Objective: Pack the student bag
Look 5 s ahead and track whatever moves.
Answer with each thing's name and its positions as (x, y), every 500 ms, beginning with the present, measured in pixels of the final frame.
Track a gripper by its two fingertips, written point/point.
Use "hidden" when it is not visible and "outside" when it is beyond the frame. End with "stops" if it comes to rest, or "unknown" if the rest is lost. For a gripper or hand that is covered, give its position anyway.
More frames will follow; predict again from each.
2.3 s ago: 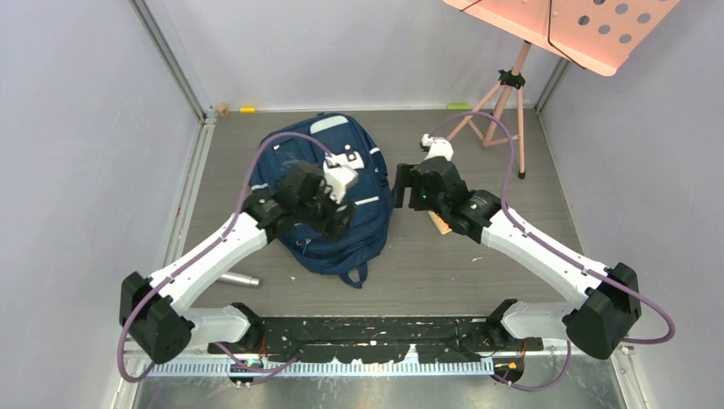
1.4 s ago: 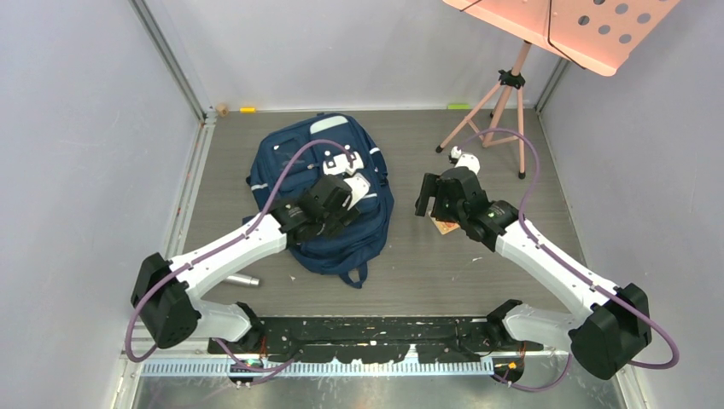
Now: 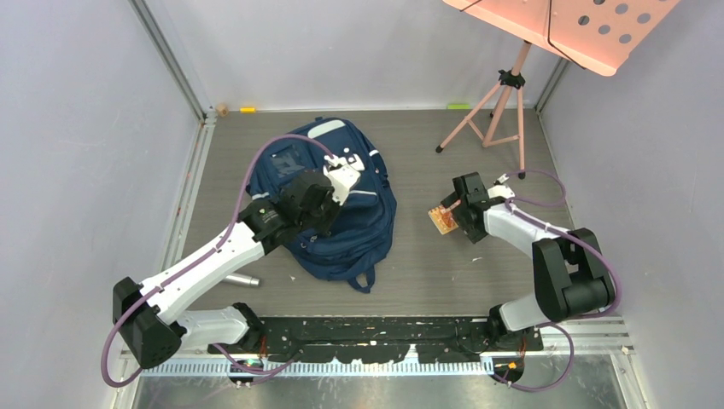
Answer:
small orange notebook: (443, 218) (442, 215) (442, 214) (441, 214) (426, 221) (398, 234) (378, 237) (361, 228) stops
robot's right gripper: (450, 208)/(469, 232) (445, 195)/(464, 219) (441, 196)/(465, 215) (439, 198)/(460, 211) (421, 214)/(443, 221) (389, 216)/(413, 222) (366, 218)/(385, 225) (355, 205)/(368, 213) (353, 198)/(355, 199) (364, 194)/(368, 197) (383, 211)/(399, 219)

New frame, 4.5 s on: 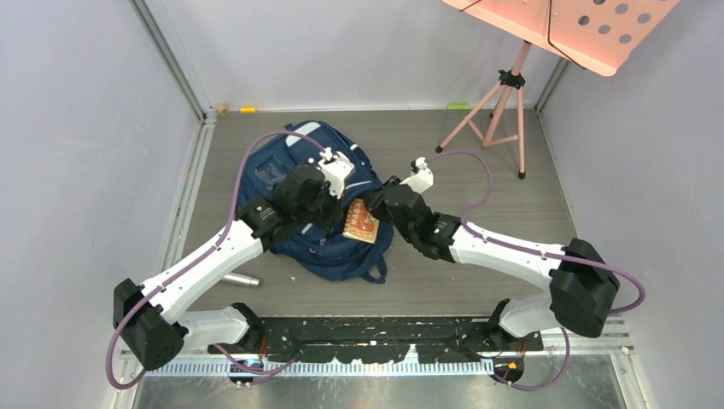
small orange notebook: (362, 221) (363, 223) (363, 223) (358, 219) (350, 217) hidden (345, 216) hidden hidden hidden hidden
robot's left gripper: (341, 213)/(342, 214) (341, 214)/(342, 215) (342, 215)/(343, 216) (342, 215)/(343, 216) (342, 215)/(343, 216) (342, 215)/(343, 216) (344, 217)/(345, 218) (349, 228)/(372, 241) (286, 233)/(312, 227) (293, 238)/(310, 231) (298, 237)/(309, 232)
robot's right gripper: (365, 194)/(369, 197) (383, 212)/(399, 220) (368, 233)/(381, 240) (368, 234)/(370, 235) (354, 217)/(355, 218) (337, 214)/(343, 217) (370, 222)/(388, 228) (389, 229)/(408, 232) (333, 260)/(355, 254) (313, 261)/(330, 255) (323, 256)/(332, 253)

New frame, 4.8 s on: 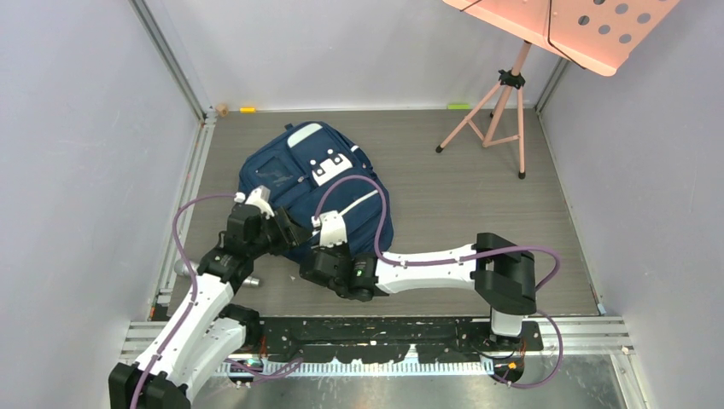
robot's left gripper: (298, 237)/(310, 232) (302, 236)/(303, 235) (297, 234)/(298, 234) (279, 222)/(295, 218) (325, 211)/(348, 222) (355, 202)/(374, 219) (371, 213)/(373, 215) (361, 220)/(362, 221) (347, 226)/(348, 227) (340, 228)/(341, 229) (320, 223)/(348, 242)
robot's right gripper: (323, 258)/(334, 254) (328, 254)/(328, 254) (372, 227)/(372, 227) (385, 215)/(385, 215) (385, 215)/(385, 215) (386, 215)/(386, 215) (391, 215)/(391, 215) (393, 209)/(393, 209) (376, 206)/(376, 206) (366, 201)/(366, 201) (385, 178)/(406, 174)

